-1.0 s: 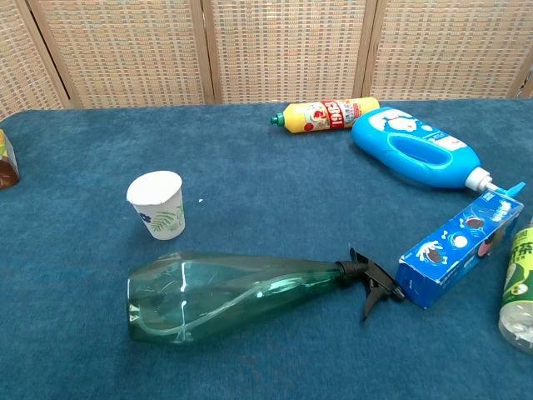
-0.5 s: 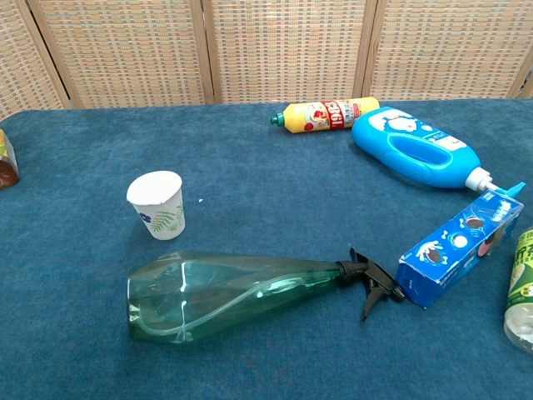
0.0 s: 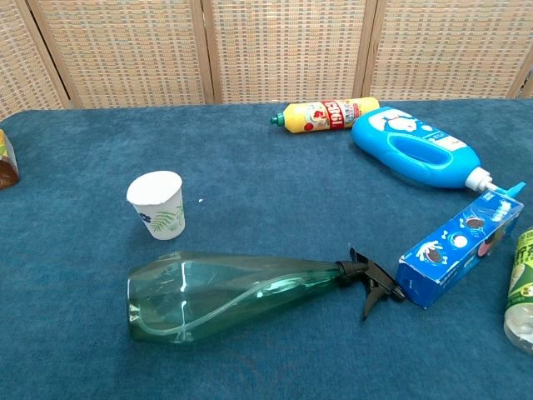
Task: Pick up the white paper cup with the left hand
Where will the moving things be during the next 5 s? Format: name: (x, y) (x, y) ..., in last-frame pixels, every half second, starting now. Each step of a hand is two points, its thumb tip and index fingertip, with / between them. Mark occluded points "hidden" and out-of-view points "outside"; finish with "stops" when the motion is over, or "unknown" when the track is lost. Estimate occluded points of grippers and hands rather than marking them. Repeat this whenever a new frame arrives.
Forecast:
white paper cup: (158, 204) (158, 204) (158, 204) (158, 204) (159, 204) (168, 193) (176, 188) (147, 203) stops
robot hand: outside (0, 150)/(34, 92) (85, 192)/(124, 125) (135, 211)/(171, 149) (149, 212)/(172, 171) (158, 198)/(173, 164) (164, 195)/(170, 162) (134, 217)/(147, 181) (127, 211)/(144, 151) (136, 211)/(159, 162) (138, 214)/(170, 178)

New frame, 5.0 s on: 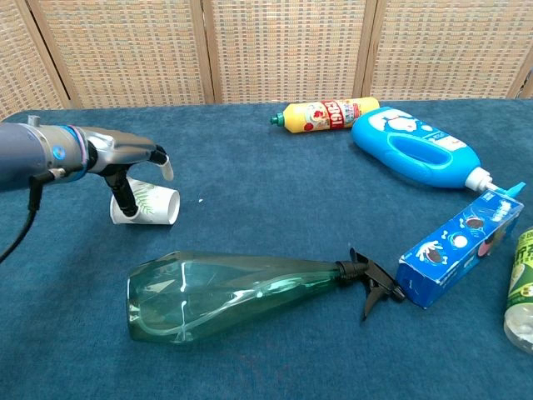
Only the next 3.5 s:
white paper cup: (143, 202) (142, 204) (153, 189) (161, 175) (169, 196) (158, 204) (150, 208) (150, 208)
robot hand: (138, 214)/(170, 178) (153, 227)/(172, 194) (162, 206)/(181, 177) (176, 180)/(179, 150) (179, 197)/(179, 168) (157, 205)/(157, 163) (108, 188)/(110, 121) (62, 157)/(62, 78)

